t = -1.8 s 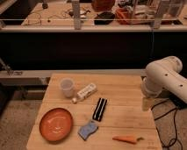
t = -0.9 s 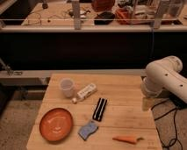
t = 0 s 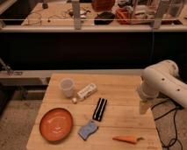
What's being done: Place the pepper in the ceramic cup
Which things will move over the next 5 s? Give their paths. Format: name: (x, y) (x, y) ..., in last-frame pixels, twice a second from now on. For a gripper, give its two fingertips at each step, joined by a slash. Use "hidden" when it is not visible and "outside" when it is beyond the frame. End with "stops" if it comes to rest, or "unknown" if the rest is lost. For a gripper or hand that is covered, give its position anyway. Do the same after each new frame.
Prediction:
robot's right gripper: (142, 111)/(136, 90) (138, 117)/(131, 95) (134, 122)/(126, 100) (130, 127)/(121, 105) (128, 131)/(119, 110) (127, 133)/(118, 112) (127, 135)/(118, 114) (126, 136)/(118, 115) stops

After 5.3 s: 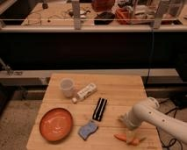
orange toy carrot: (129, 140) (129, 140) (129, 140) (129, 140) (129, 140) (129, 140) (129, 140) (128, 129) (127, 114) stops

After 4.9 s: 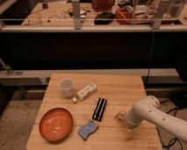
robot's right gripper: (126, 135)/(118, 114) (125, 132)/(118, 116) (126, 131)/(118, 114) (124, 128)/(119, 117) (124, 127)/(117, 112) (123, 120)/(120, 115) (119, 114)/(118, 113) (116, 110)/(115, 109) (119, 114)/(113, 103) (137, 121)/(129, 101) (143, 124)/(137, 104)

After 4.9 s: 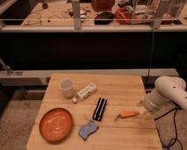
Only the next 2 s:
robot's right gripper: (143, 123)/(137, 103) (135, 123)/(129, 102) (130, 123)/(124, 102) (129, 123)/(122, 104) (127, 121)/(121, 107)

